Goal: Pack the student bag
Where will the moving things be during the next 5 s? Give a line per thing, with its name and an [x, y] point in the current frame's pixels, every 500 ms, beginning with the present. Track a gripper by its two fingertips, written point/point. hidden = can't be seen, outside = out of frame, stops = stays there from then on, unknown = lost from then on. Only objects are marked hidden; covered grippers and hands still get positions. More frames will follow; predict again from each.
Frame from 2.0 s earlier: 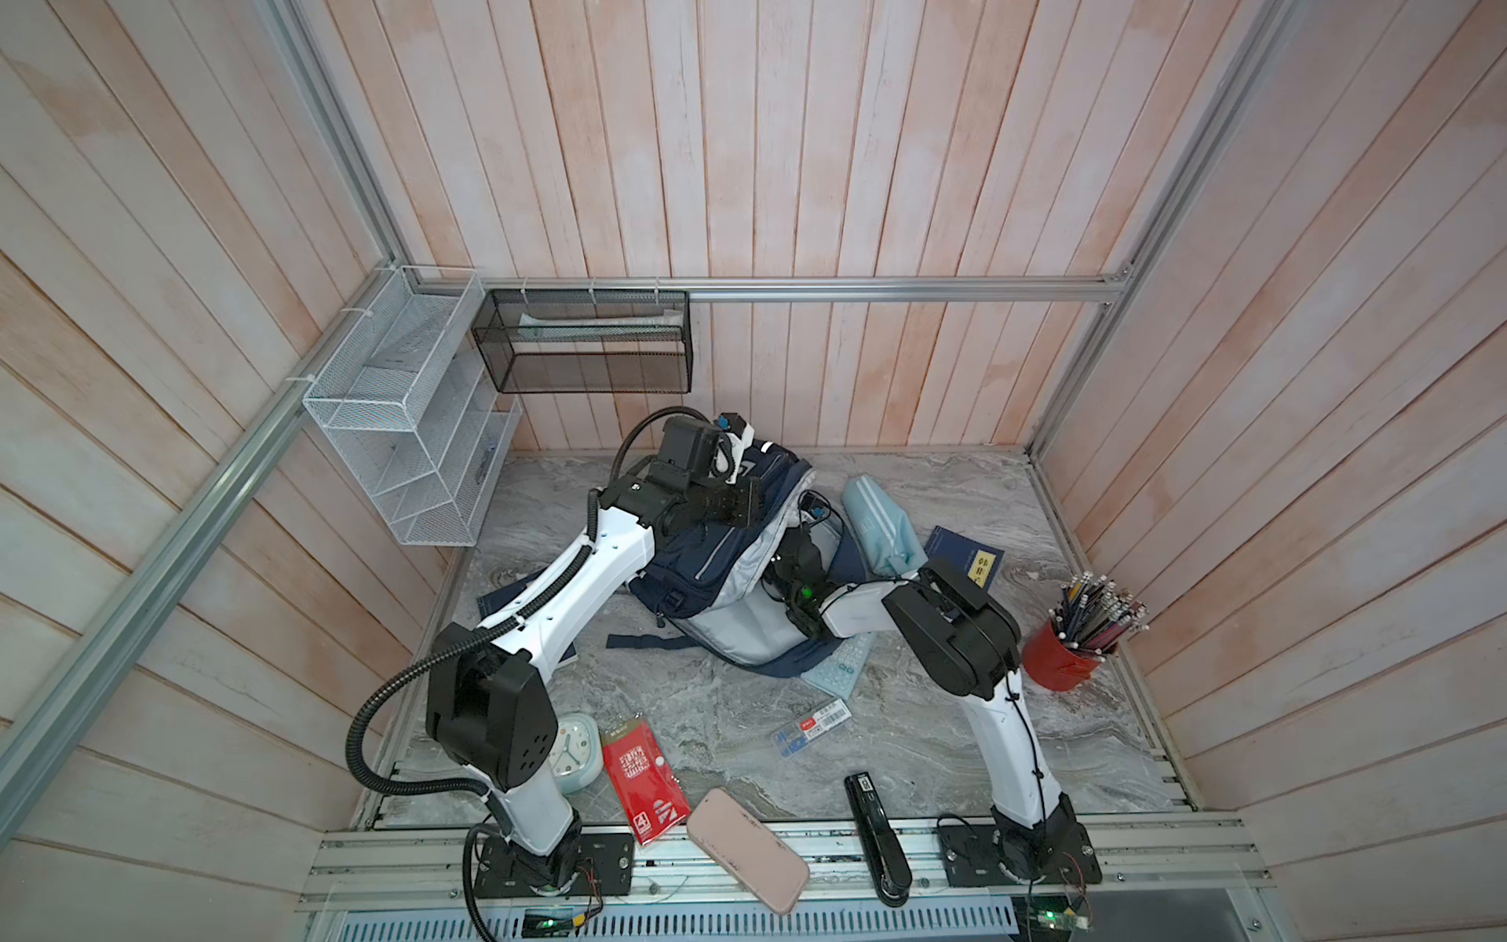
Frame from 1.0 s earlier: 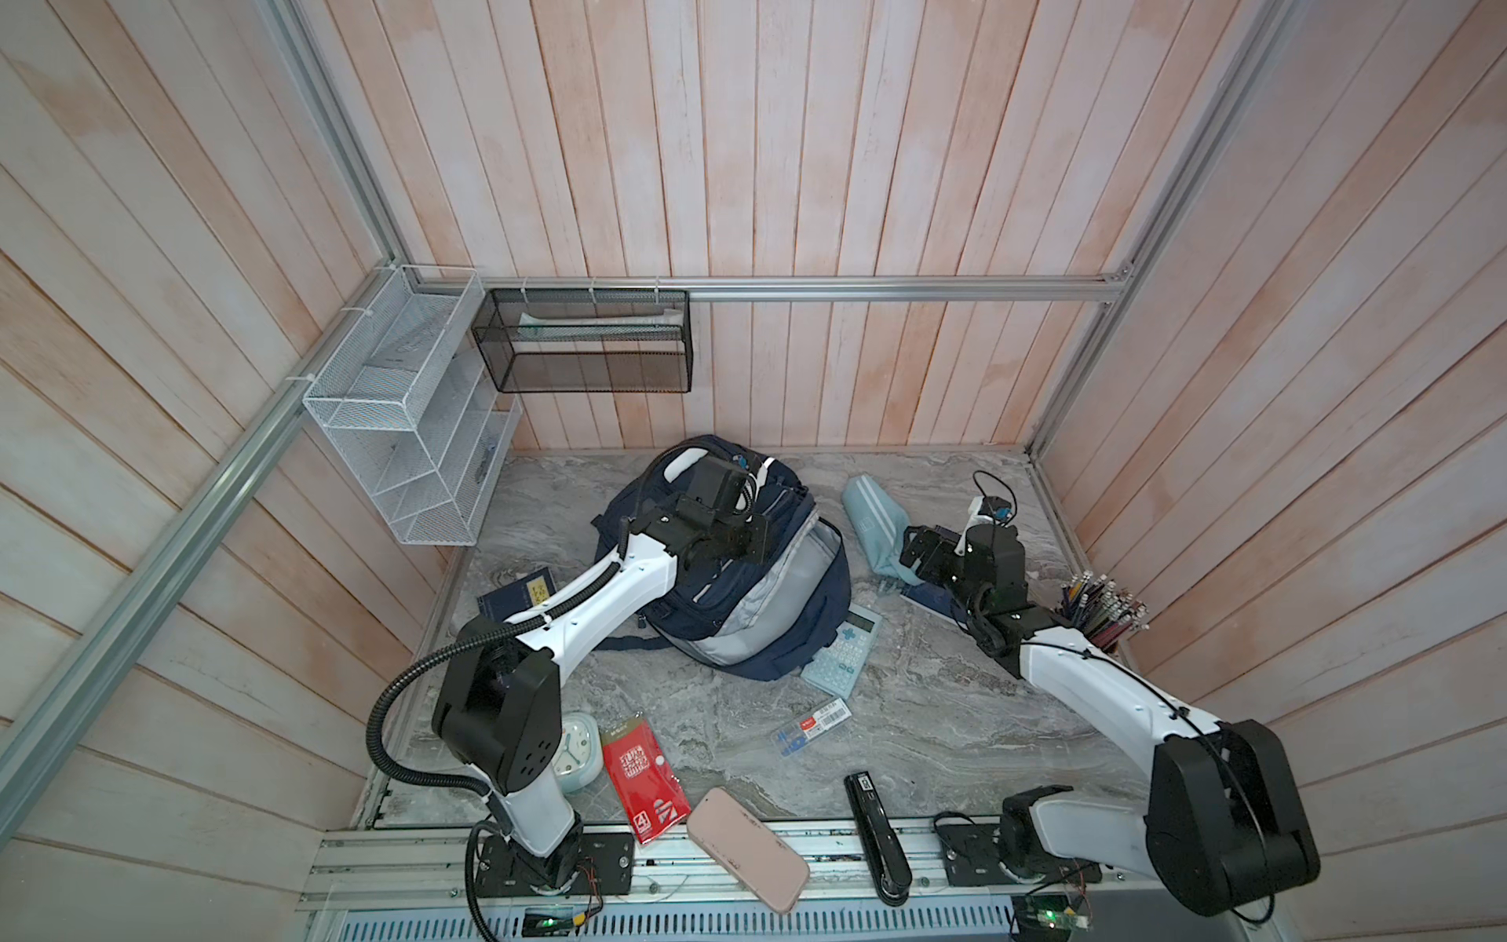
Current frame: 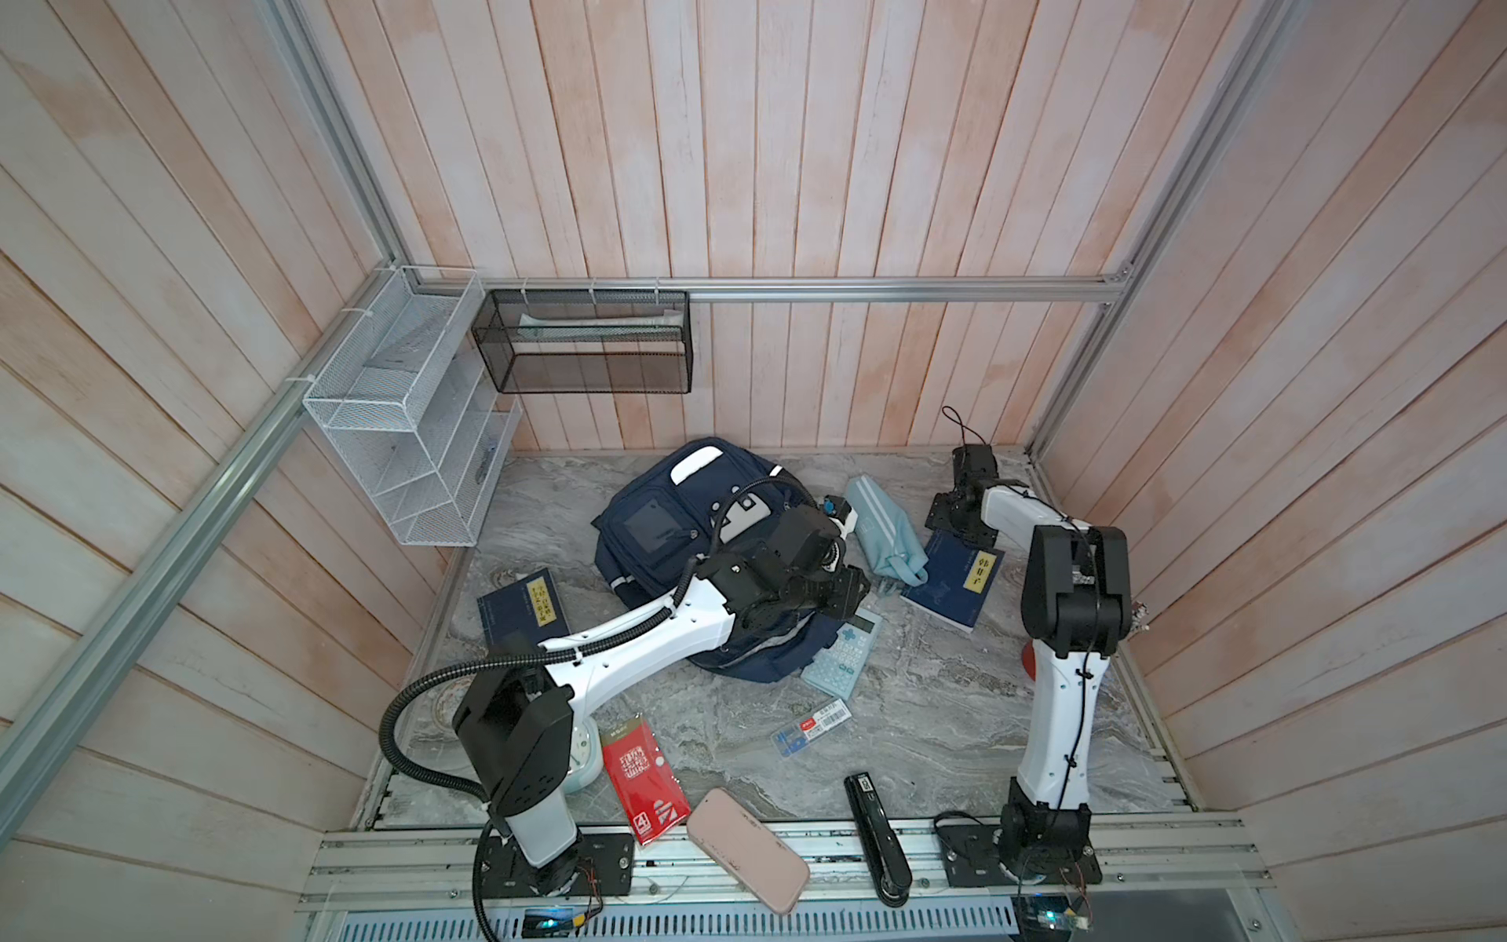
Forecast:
blue book with yellow label: [954, 579] [950, 603] [941, 648] [939, 659] [939, 659] [941, 659] [940, 654] [939, 651] [936, 649] stops
robot's left gripper: [842, 580]/[870, 588] [862, 611]/[887, 619] [872, 628]/[894, 635] [908, 650]/[922, 654] [908, 660]/[927, 662] [903, 665]/[922, 667] [900, 658]/[926, 660] [903, 656]/[927, 654] [894, 660]/[920, 658] stops
robot's right gripper: [938, 522]/[976, 534] [934, 555]/[959, 561] [909, 594]/[934, 599] [930, 616]/[979, 639] [963, 639]/[999, 670] [958, 648]/[990, 676] [951, 639]/[975, 659] [973, 649]/[975, 650] [970, 643]/[971, 644] stops

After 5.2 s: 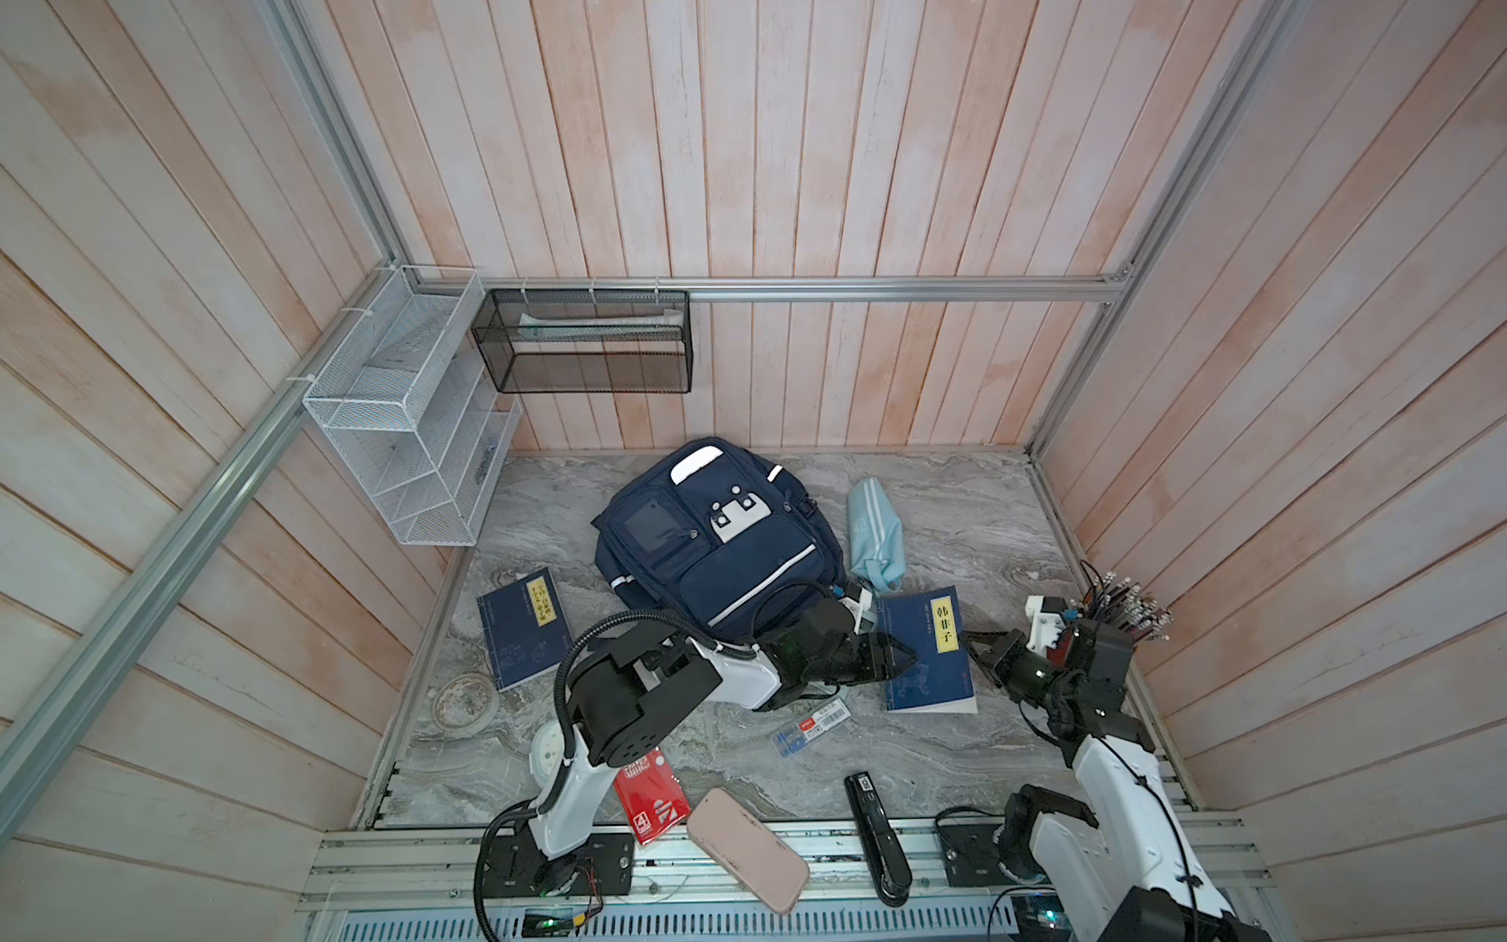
blue book with yellow label: [925, 650] [925, 640] [925, 623] [925, 605] [915, 603] [921, 599] [923, 603] [919, 615] [899, 620] [874, 623] [812, 593]
robot's left gripper: [891, 663]/[917, 657] [904, 653]/[905, 652] [904, 625]/[906, 624] [908, 612]/[909, 612] [887, 607]/[889, 607] [806, 563]/[832, 563] [762, 581]/[792, 593] [767, 575]/[806, 592] [789, 581]/[800, 586] [762, 522]/[762, 522] [753, 516]/[753, 516]
robot's right gripper: [962, 636]/[962, 636] [965, 639]/[966, 639] [944, 624]/[965, 649] [938, 605]/[951, 615] [943, 607]/[944, 607] [945, 610]/[946, 610] [955, 605]/[956, 606] [950, 617]/[951, 618] [947, 620]/[948, 621] [906, 626]/[907, 627] [840, 594]/[842, 594]

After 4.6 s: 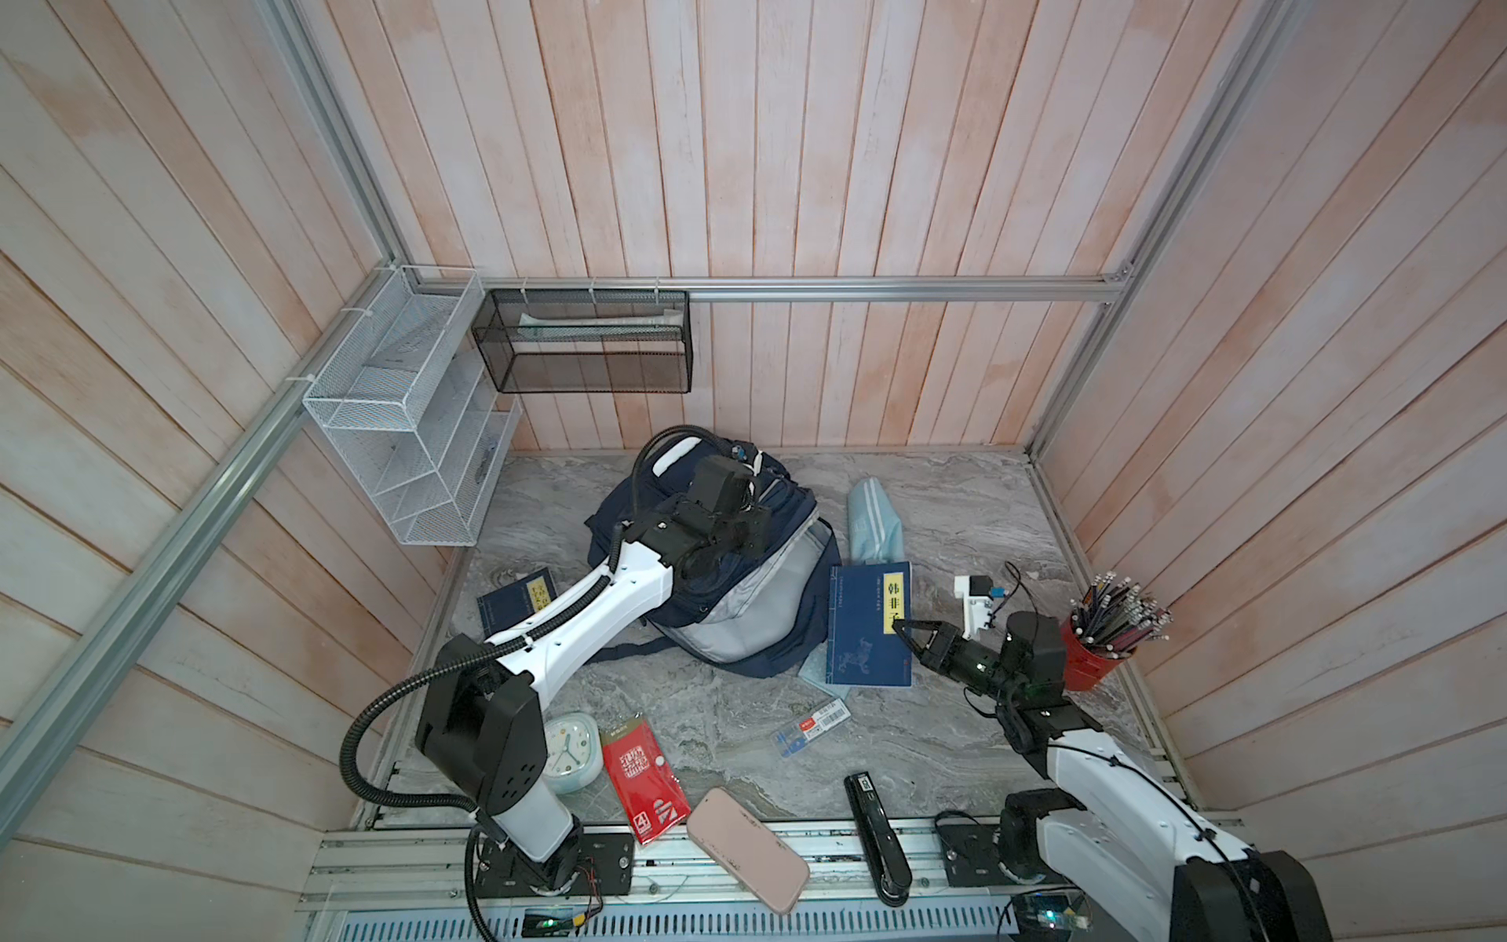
blue book with yellow label: [869, 624] [798, 585] hidden hidden hidden hidden hidden hidden hidden hidden hidden
blue book with yellow label: [525, 626] [525, 626] [525, 626] [525, 626] [525, 626] [525, 626] [525, 626] [525, 626] [533, 623] [545, 615] [552, 612]
robot's left gripper: [754, 516]/[754, 516] [753, 511]/[753, 511] [752, 491]/[752, 491] [752, 501]/[752, 501] [722, 498]/[756, 496] [551, 603]/[589, 573] [504, 647]/[539, 609] [477, 664]/[516, 621] [491, 644]/[523, 611] [516, 639]/[542, 611] [520, 641]/[546, 610]
robot's right gripper: [897, 623]/[898, 624] [820, 583]/[821, 583] [745, 537]/[745, 538] [760, 552]/[769, 562] [819, 575]/[858, 574] [716, 574]/[752, 562] [648, 627]/[673, 609] [643, 641]/[660, 625] [638, 633]/[654, 618] [589, 641]/[603, 628] [576, 611]/[599, 602]

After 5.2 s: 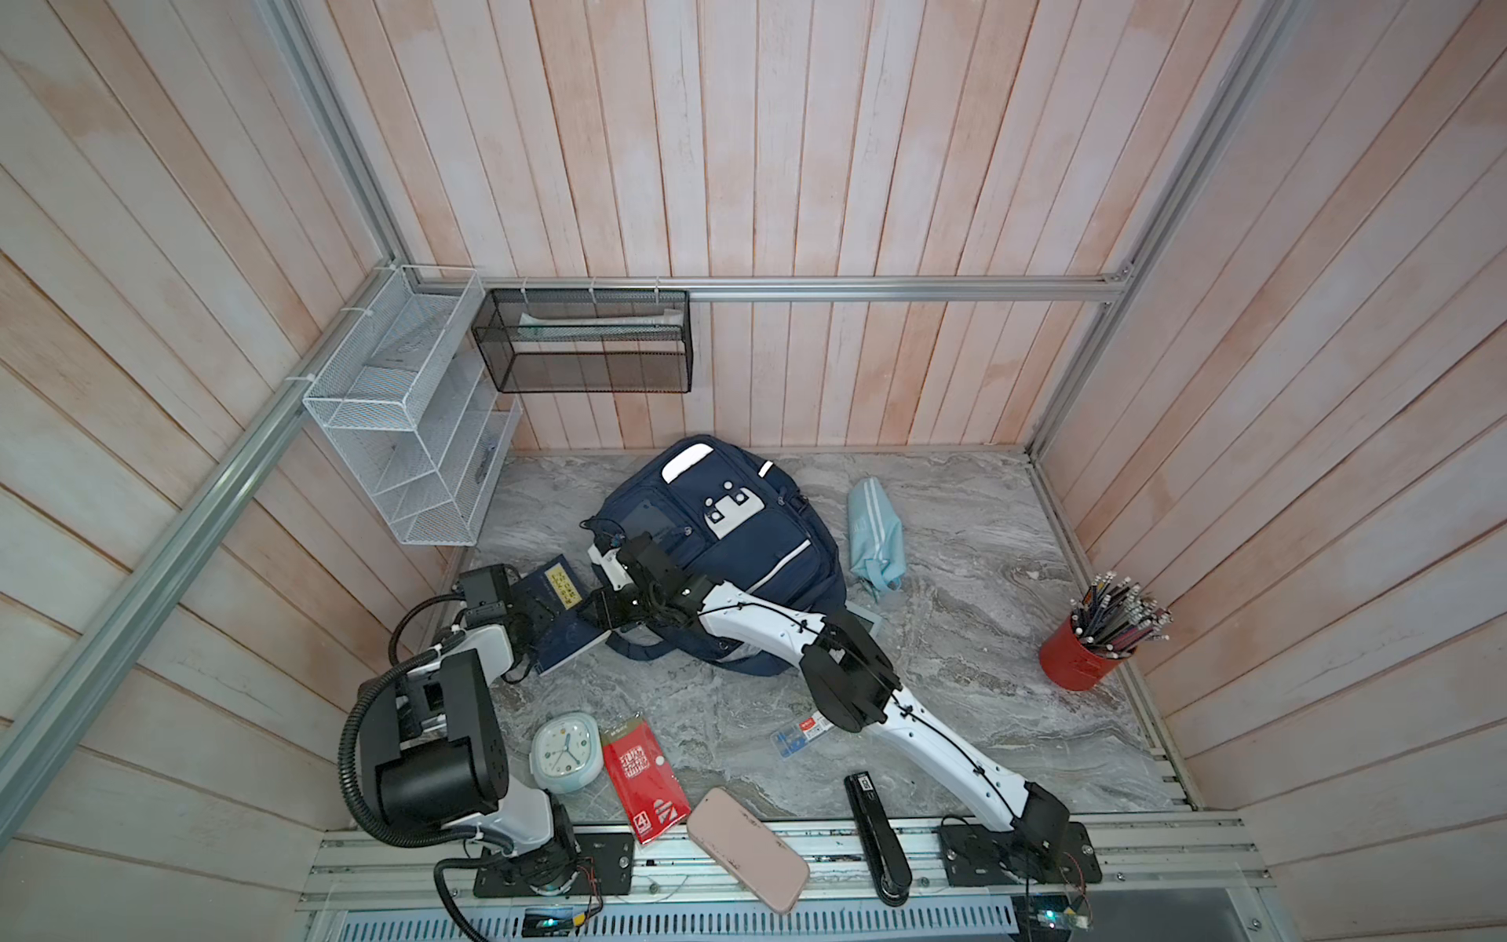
blue book with yellow label: [553, 612] [555, 613] [556, 615] [584, 546] [700, 529] [781, 531] [819, 544] [849, 556] [917, 579] [929, 595] [881, 593]
robot's left gripper: [522, 639]/[547, 609] [525, 638]/[545, 612] [527, 646]/[549, 618] [527, 593]/[554, 562] [683, 549]/[713, 540] [781, 542]/[783, 542] [812, 556]/[814, 557] [799, 570]/[820, 571] [739, 568]/[774, 574] [766, 576]/[804, 592] [785, 582]/[786, 582]
robot's right gripper: [575, 615]/[591, 610] [582, 611]/[584, 611] [582, 612]/[583, 611] [595, 551]/[596, 550] [739, 541]/[740, 541] [818, 551]/[829, 551] [843, 556]/[858, 550] [860, 566]/[861, 565] [946, 588]/[947, 588] [945, 607]/[947, 608] [929, 626]/[930, 626]

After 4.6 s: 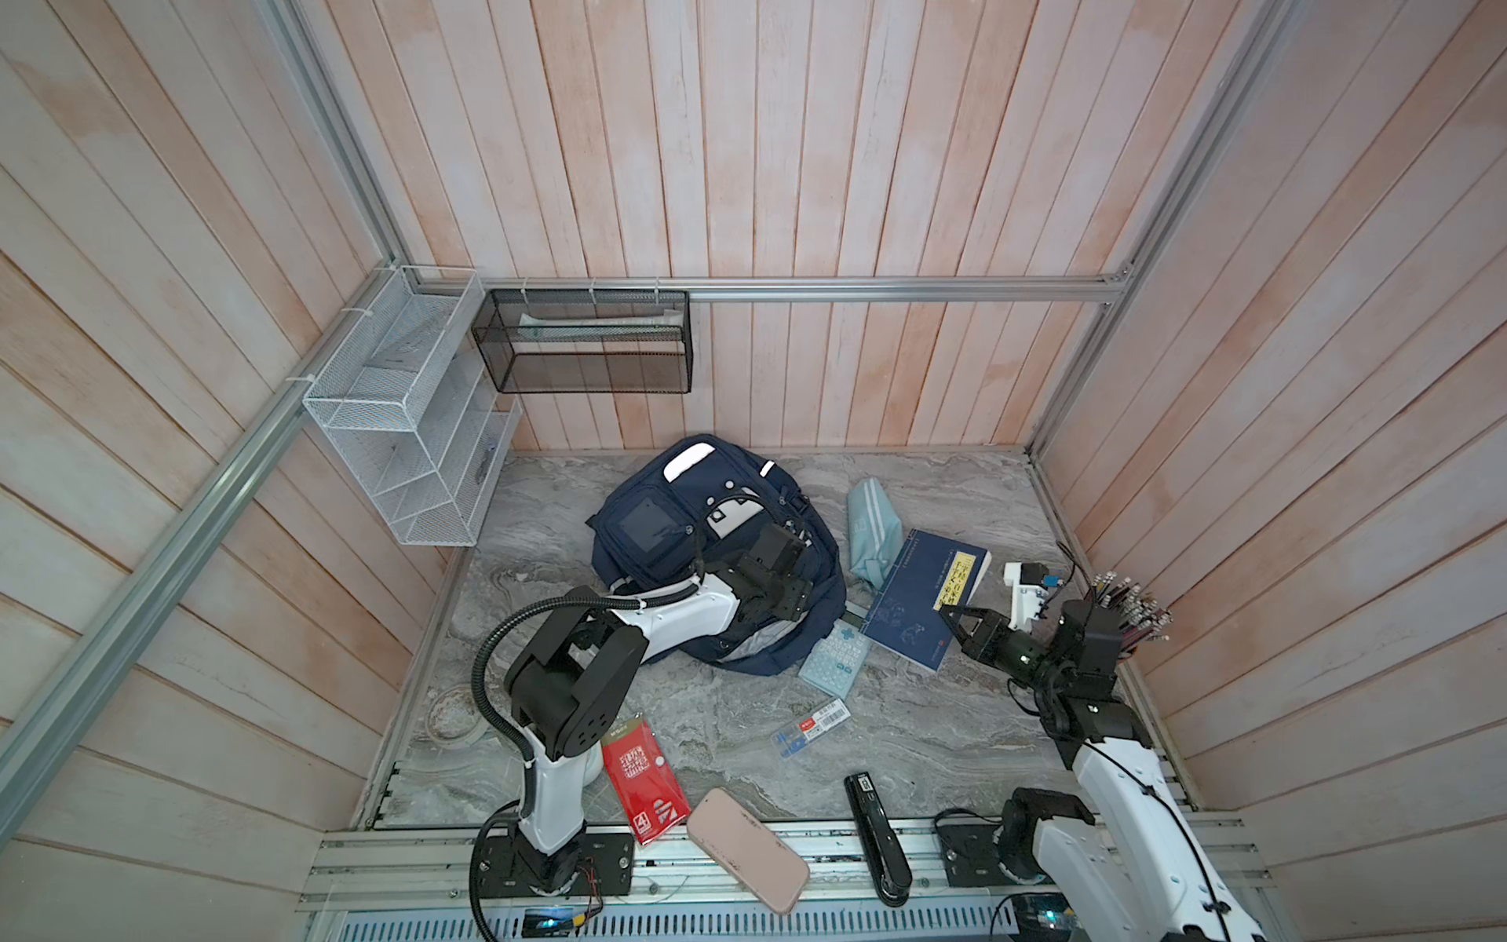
blue book with yellow label: [928, 598] [869, 592] [810, 586] hidden hidden hidden hidden hidden hidden hidden hidden
robot's left gripper: [764, 576]/[801, 592] [782, 574]/[783, 574] [760, 526]/[761, 526] [759, 518]/[760, 518] [758, 523]/[760, 524] [735, 535]/[768, 530] [628, 622]/[651, 601] [632, 611]/[645, 599] [639, 600]/[640, 600] [649, 592]/[649, 592] [651, 598]/[652, 598]
robot's right gripper: [944, 609]/[946, 609] [915, 628]/[917, 629] [832, 592]/[834, 593] [749, 553]/[750, 554] [770, 566]/[780, 576] [854, 589]/[888, 597] [825, 646]/[855, 644] [724, 677]/[741, 670] [705, 691]/[722, 683] [651, 656]/[678, 642] [645, 628]/[665, 618]

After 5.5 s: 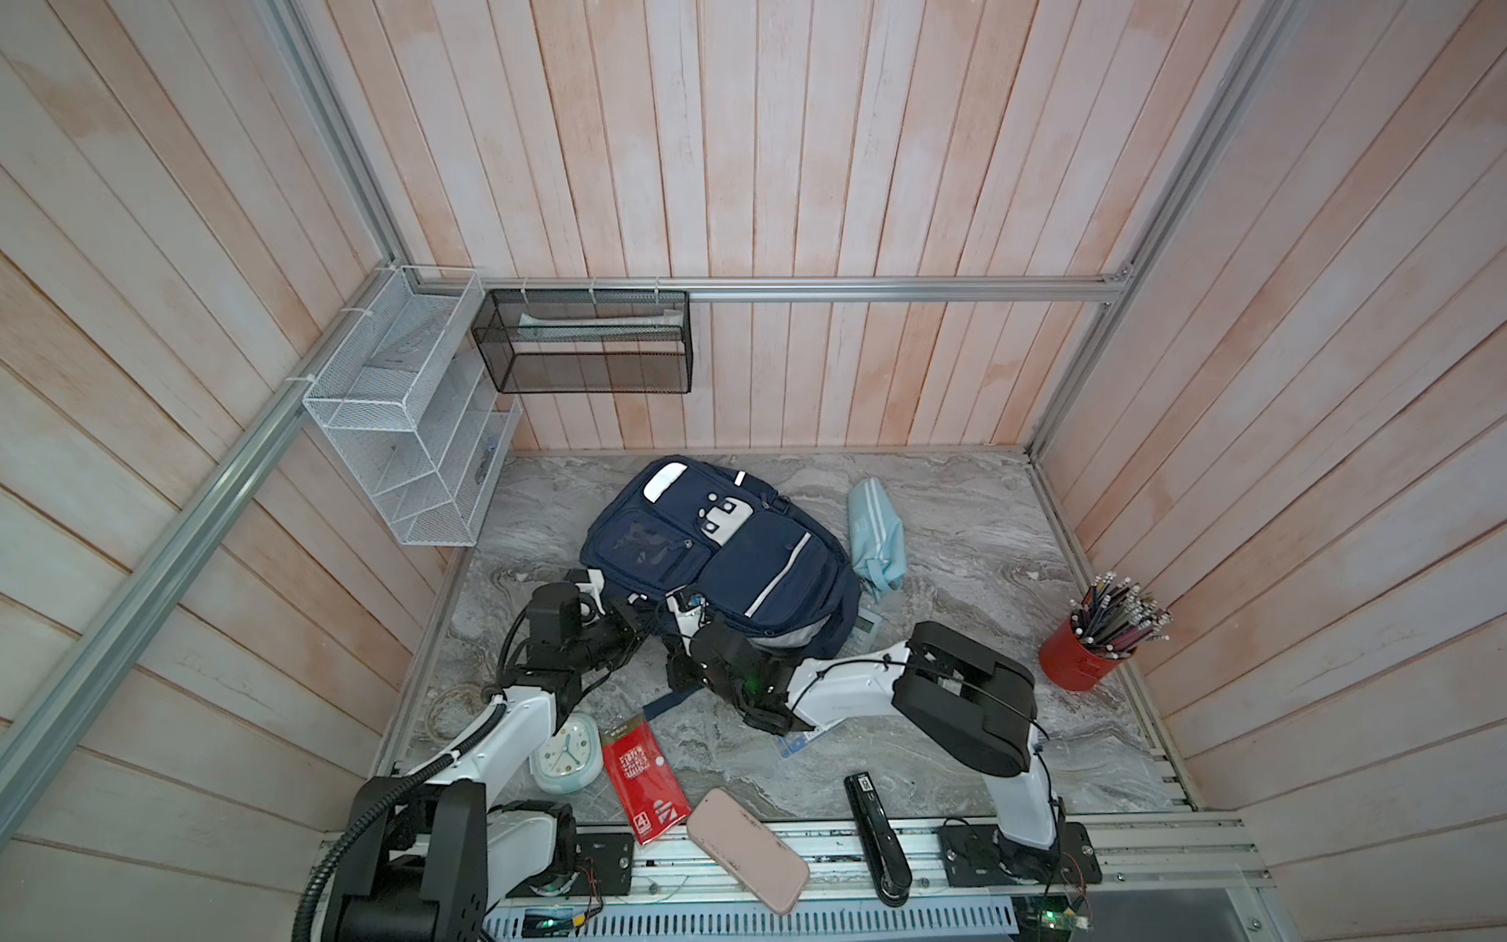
navy blue backpack: [720, 556] [723, 556] [725, 556] [725, 553] [724, 553] [725, 554] [722, 555] [715, 552] [700, 543] [683, 532] [683, 532]
robot's left gripper: [658, 610]/[658, 610] [672, 624]/[672, 624] [669, 618]/[669, 618] [660, 620]/[660, 620] [668, 619]/[668, 619] [671, 615]/[671, 615] [663, 621]/[663, 621] [653, 619]/[653, 619] [625, 595]/[638, 576] [654, 650]/[675, 626] [670, 634]/[671, 633]
robot's right gripper: [665, 635]/[665, 635] [682, 655]/[682, 655] [687, 653]/[687, 653] [718, 660]/[724, 658] [697, 670]/[715, 661] [692, 641]/[709, 634] [723, 654]/[725, 654] [780, 663]/[781, 662] [751, 645]/[752, 644] [673, 646]/[674, 645] [673, 663]/[674, 662]

